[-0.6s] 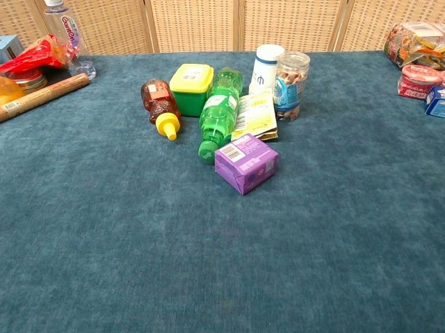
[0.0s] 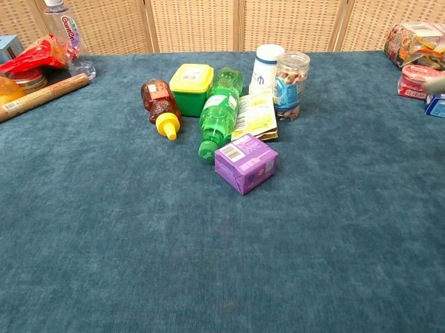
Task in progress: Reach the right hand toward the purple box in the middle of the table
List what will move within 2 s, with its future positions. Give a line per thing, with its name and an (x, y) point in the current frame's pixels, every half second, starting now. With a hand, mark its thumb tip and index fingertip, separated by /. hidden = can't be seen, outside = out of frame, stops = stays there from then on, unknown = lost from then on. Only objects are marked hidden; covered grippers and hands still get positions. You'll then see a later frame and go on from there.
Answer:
right robot hand: (444, 194)/(423, 87) (344, 195)/(300, 105) (288, 188)/(245, 111) (274, 188)/(235, 119) (266, 189)/(238, 140)

